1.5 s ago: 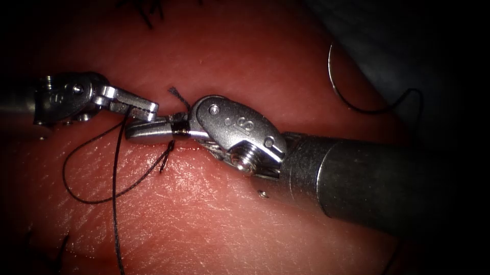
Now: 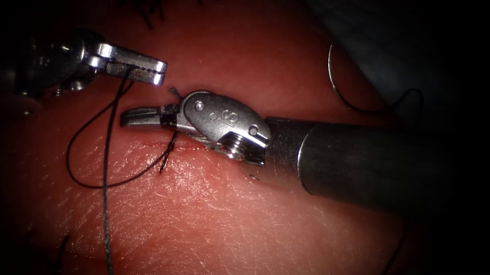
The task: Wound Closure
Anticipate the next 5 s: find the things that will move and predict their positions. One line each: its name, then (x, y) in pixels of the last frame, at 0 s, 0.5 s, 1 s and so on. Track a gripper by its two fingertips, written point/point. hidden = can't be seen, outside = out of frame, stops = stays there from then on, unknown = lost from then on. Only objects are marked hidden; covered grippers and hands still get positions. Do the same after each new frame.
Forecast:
black suture thread: (112, 157) (125, 144) (138, 130) (131, 132) (136, 134) (143, 141) (152, 152) (157, 155) stops
left gripper: (166, 66)/(162, 81) (184, 42)/(181, 57) (193, 22)/(191, 36) (180, 25)/(177, 37) (164, 35)/(162, 46) (161, 62)/(157, 73) (158, 103)/(153, 114) (160, 141)/(155, 151) (165, 160)/(160, 170) (166, 157)/(162, 168) (168, 155)/(164, 166)
right gripper: (122, 115)/(121, 123) (75, 120)/(74, 136) (45, 126)/(46, 167) (53, 125)/(58, 182) (98, 116)/(104, 181) (137, 85)/(137, 149) (153, 78)/(146, 132) (166, 82)/(151, 122) (192, 79)/(164, 106) (185, 87)/(153, 112) (184, 91)/(151, 114)

